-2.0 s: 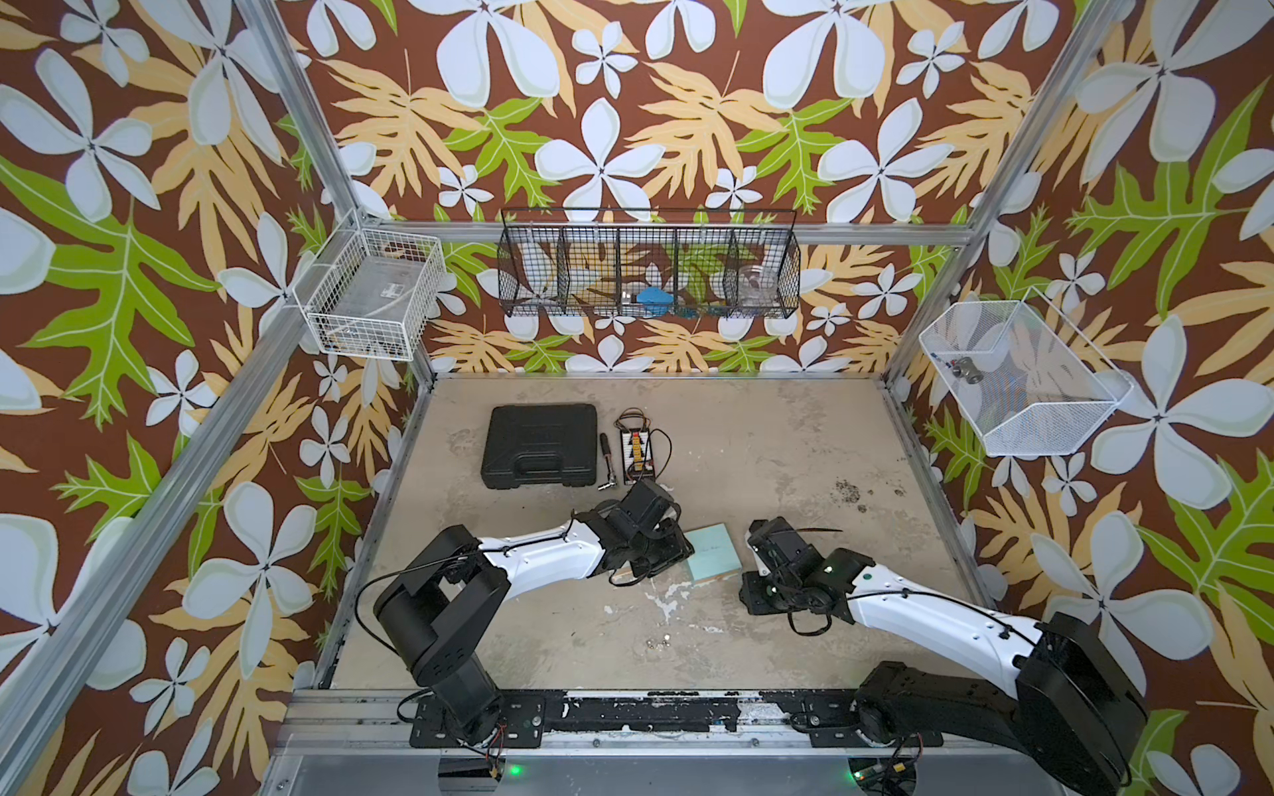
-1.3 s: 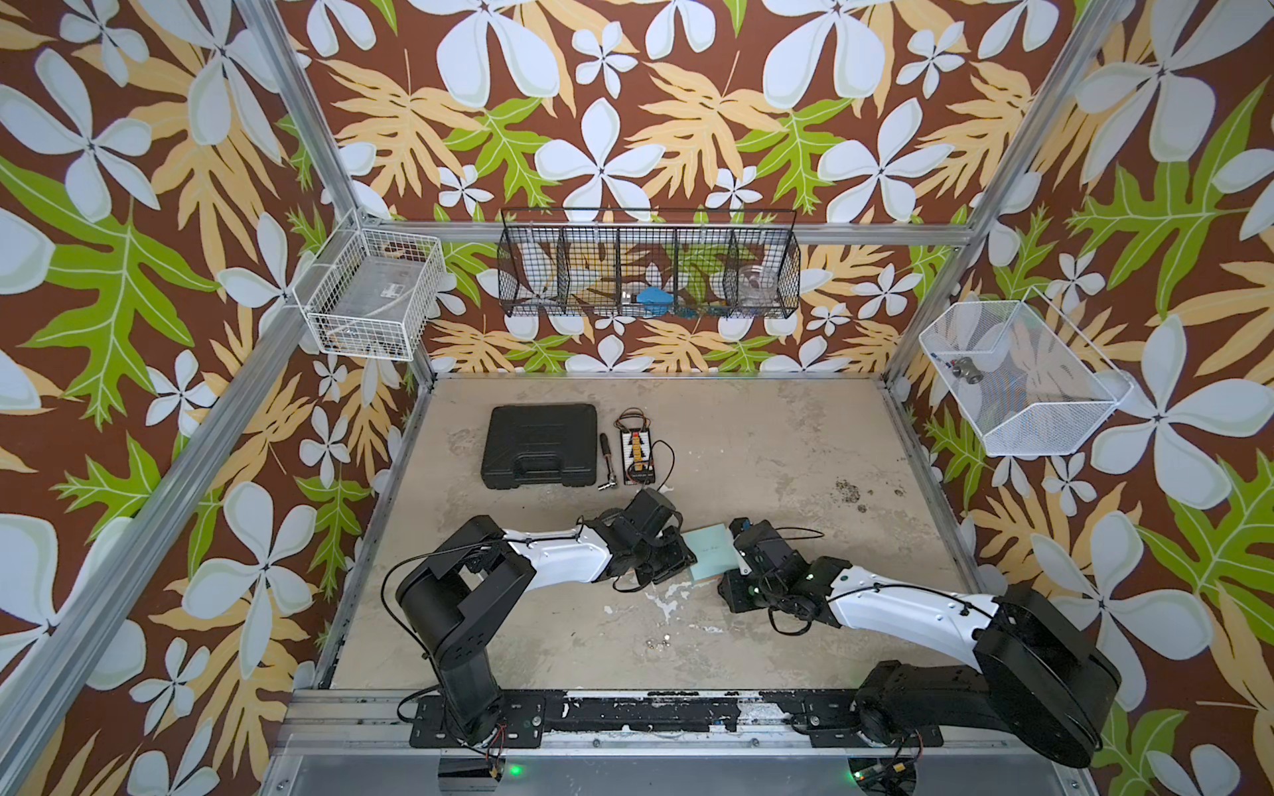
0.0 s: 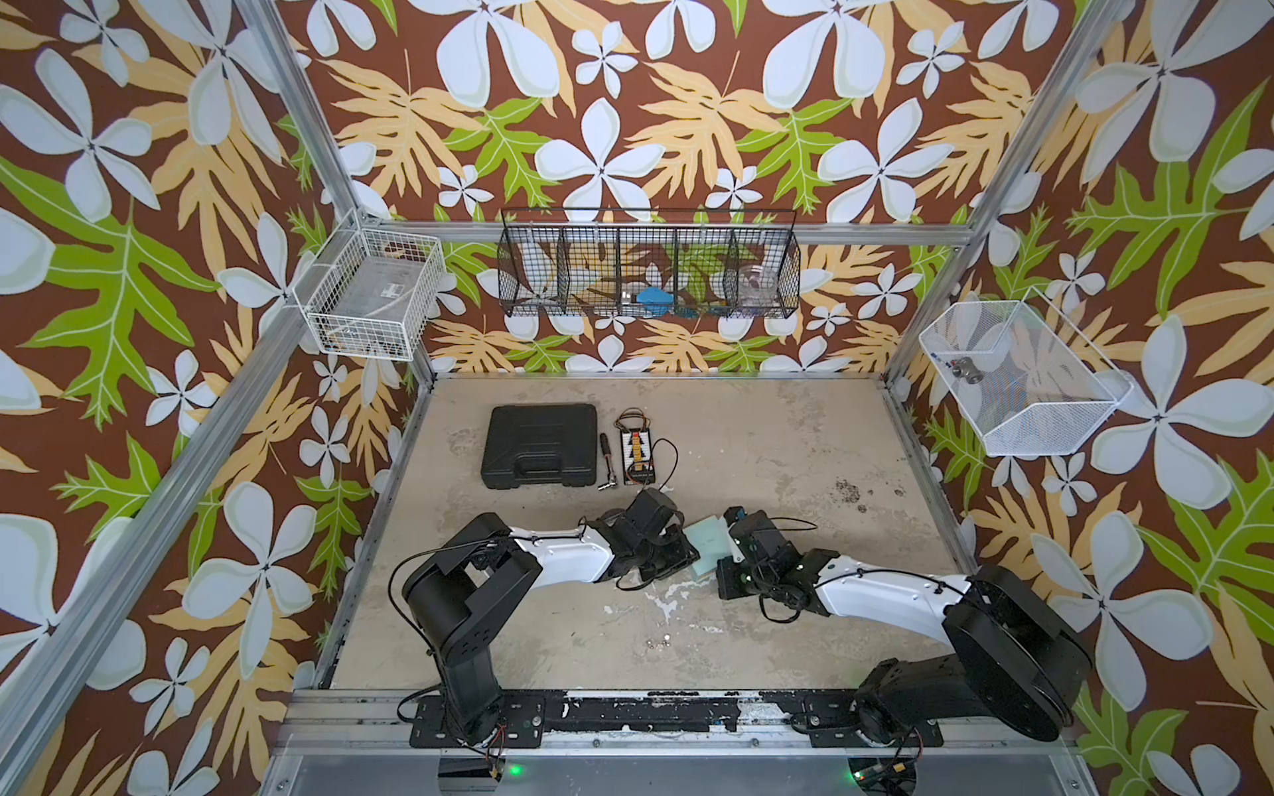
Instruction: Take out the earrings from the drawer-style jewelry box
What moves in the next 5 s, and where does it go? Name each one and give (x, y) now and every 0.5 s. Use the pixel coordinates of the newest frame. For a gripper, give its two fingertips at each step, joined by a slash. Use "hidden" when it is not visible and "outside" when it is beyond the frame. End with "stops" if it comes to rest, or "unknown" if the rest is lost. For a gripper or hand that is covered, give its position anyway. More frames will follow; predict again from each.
robot's right gripper: (716, 575)/(717, 575) (721, 581)/(721, 581) (729, 593)/(730, 593) (736, 602)/(736, 602) (735, 607)/(745, 606) (734, 575)/(748, 573) (721, 579)/(732, 576) (715, 584)/(725, 580) stops

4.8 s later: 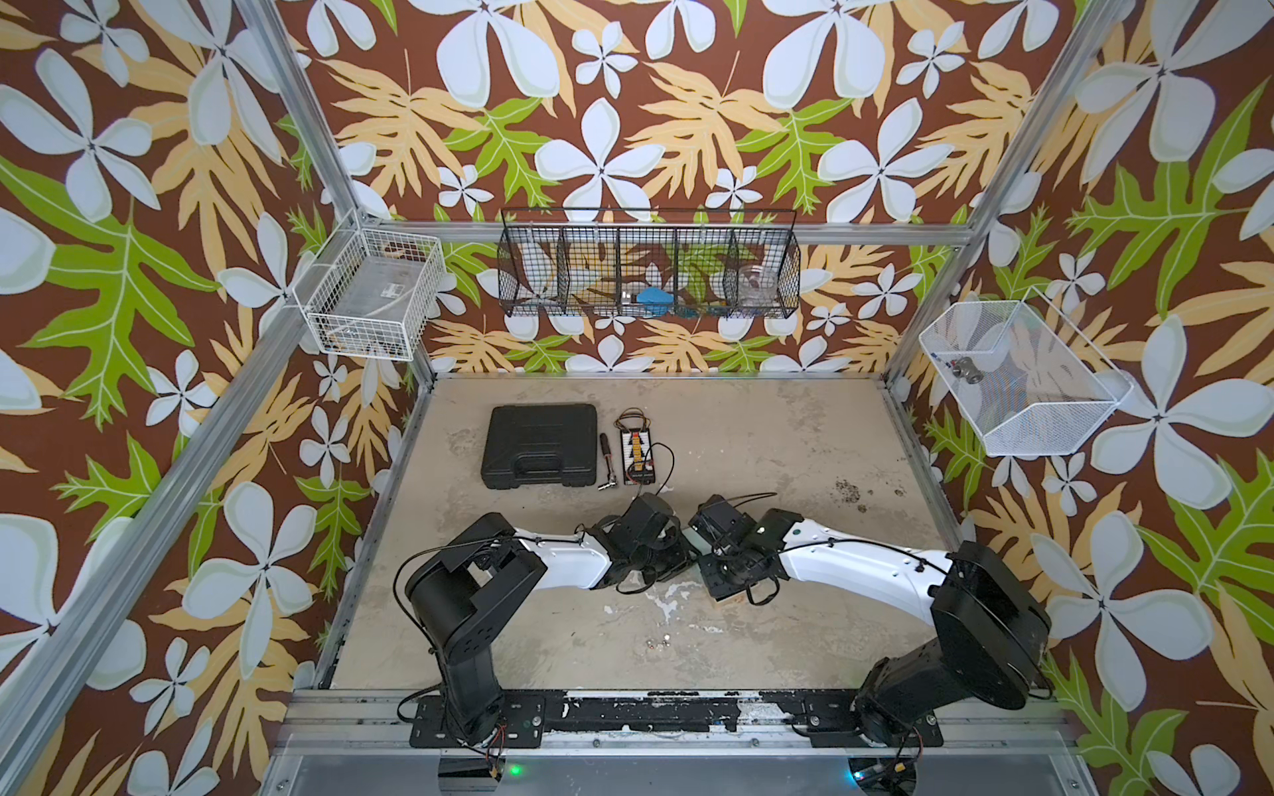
robot's right gripper: (715, 580)/(719, 578) (721, 588)/(726, 586) (742, 638)/(747, 636) (735, 642)/(743, 638) (723, 609)/(736, 604) (737, 580)/(749, 576) (728, 572)/(739, 571) stops

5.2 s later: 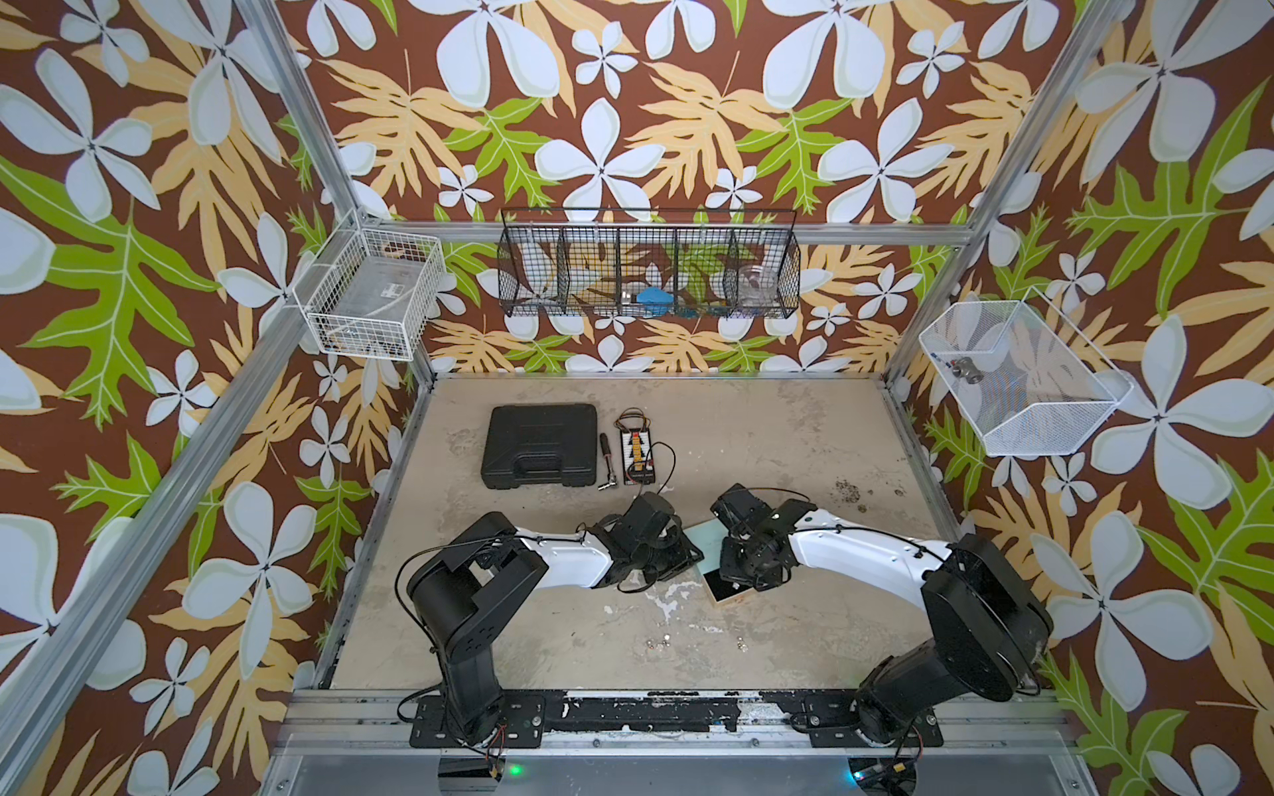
small pearl earring: (733, 581) hidden hidden hidden hidden (758, 639) stops
robot's left gripper: (693, 563)/(703, 557) (693, 563)/(704, 557) (693, 563)/(704, 556) (694, 563)/(704, 556) (693, 563)/(704, 556) (696, 541)/(711, 532) (690, 511)/(704, 506) (695, 520)/(708, 517) (696, 526)/(709, 523) (684, 499)/(707, 492) (587, 515)/(632, 498)
robot's right gripper: (734, 575)/(737, 576) (734, 567)/(737, 568) (758, 600)/(761, 600) (763, 635)/(767, 635) (752, 638)/(764, 636) (747, 618)/(764, 616) (746, 609)/(759, 608) (734, 596)/(745, 594) (721, 579)/(731, 577) (719, 541)/(741, 539) (762, 509)/(816, 513)

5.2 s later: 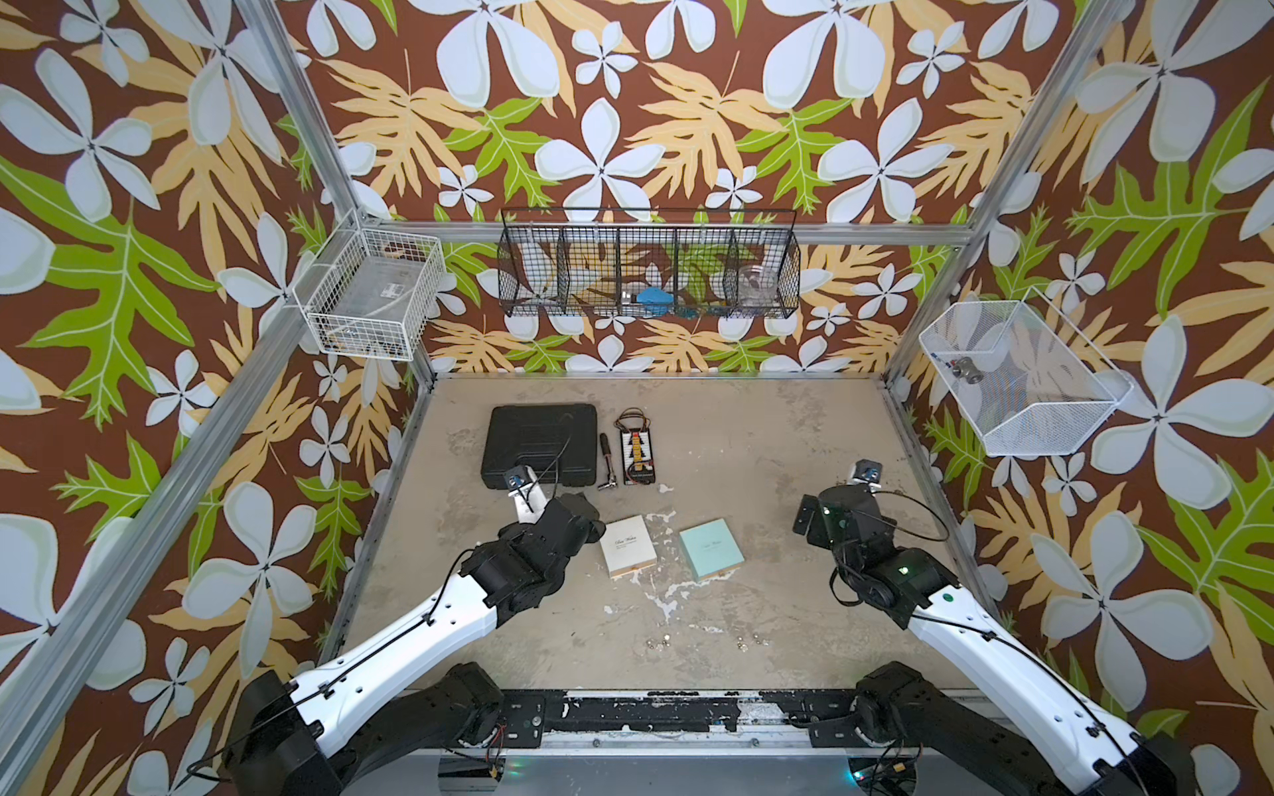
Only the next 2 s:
robot's left gripper: (529, 523)/(579, 500) (466, 524)/(520, 509) (473, 495)/(524, 486) stops
robot's right gripper: (806, 501)/(861, 516) (819, 495)/(874, 504) (822, 487)/(875, 493) (814, 478)/(866, 482) (809, 480)/(860, 481)

